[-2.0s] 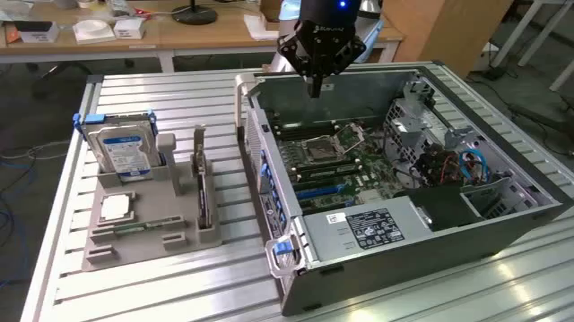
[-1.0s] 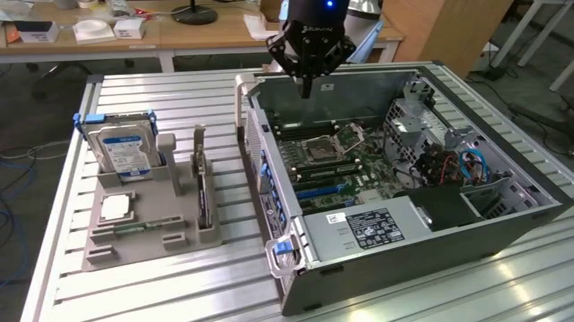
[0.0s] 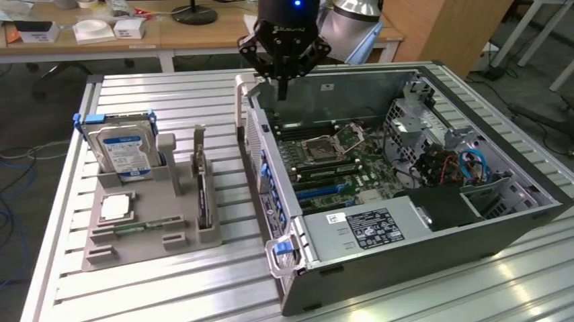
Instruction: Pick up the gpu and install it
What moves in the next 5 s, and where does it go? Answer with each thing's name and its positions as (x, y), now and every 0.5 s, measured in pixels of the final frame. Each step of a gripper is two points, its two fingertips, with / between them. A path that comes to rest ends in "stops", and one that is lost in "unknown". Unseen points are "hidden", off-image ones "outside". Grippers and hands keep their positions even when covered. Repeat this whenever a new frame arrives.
gripper: (280, 98)/(279, 98) (265, 100)/(265, 100) (251, 101)/(251, 101) (236, 103)/(236, 103) (222, 104)/(222, 104) (207, 105)/(207, 105) (192, 107)/(192, 107) (180, 108)/(179, 108) stops

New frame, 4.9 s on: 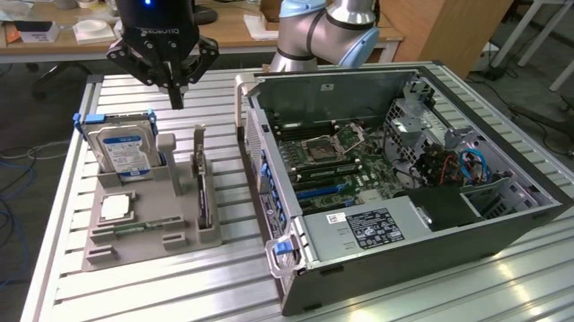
gripper: (179, 108)/(179, 108) (184, 108)/(174, 109) (191, 107)/(166, 109) (196, 109)/(160, 112) (197, 119)/(162, 123) (199, 127)/(163, 132) (199, 133)/(164, 137) (200, 137)/(166, 142) (201, 141)/(167, 147) (202, 145)/(169, 150) (204, 148)/(171, 153)

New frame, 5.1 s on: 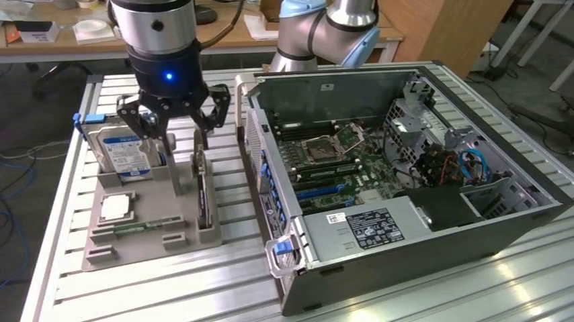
gripper: (205, 148)/(172, 154) (206, 152)/(173, 158) (206, 157)/(175, 162) (207, 161)/(176, 166) (208, 164)/(177, 170) (209, 168)/(179, 174) (212, 171)/(182, 177) (213, 176)/(183, 182) (214, 180)/(184, 185) (215, 182)/(186, 187) (216, 185)/(187, 190)

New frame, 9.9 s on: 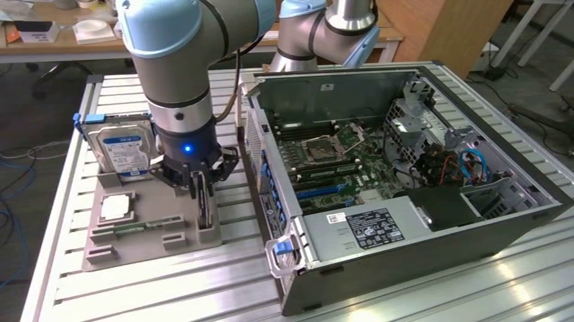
graphics card with metal bracket: (202, 188) (202, 188) (202, 189) (203, 190) (203, 190) (203, 189) (202, 187) (201, 181) (200, 176) (198, 170) (197, 162)
gripper: (211, 194)/(196, 196) (211, 194)/(196, 196) (209, 194)/(199, 195) (209, 194)/(199, 195) (209, 194)/(199, 195) (209, 194)/(199, 195) (208, 190)/(198, 191) (207, 184)/(197, 185) (206, 178)/(196, 179) (205, 173)/(195, 174) (204, 166)/(193, 167)

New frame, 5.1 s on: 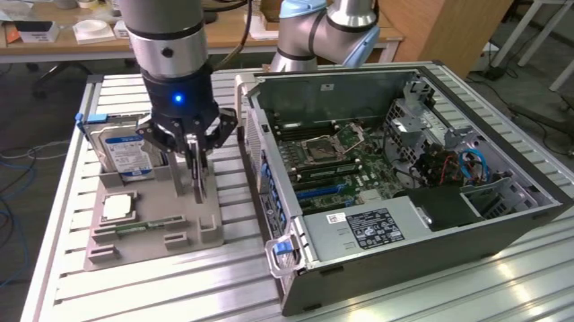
graphics card with metal bracket: (196, 161) (195, 152) (193, 144) (192, 135) (191, 122) (189, 111) (188, 101) (187, 93) (190, 85) (207, 83) (218, 82)
gripper: (204, 165)/(193, 166) (203, 157)/(192, 158) (202, 149)/(190, 150) (200, 139)/(188, 140) (199, 127)/(186, 128) (197, 116)/(184, 117) (197, 107)/(184, 108) (196, 93)/(182, 94) (198, 92)/(184, 93) (216, 91)/(203, 92) (231, 90)/(218, 90)

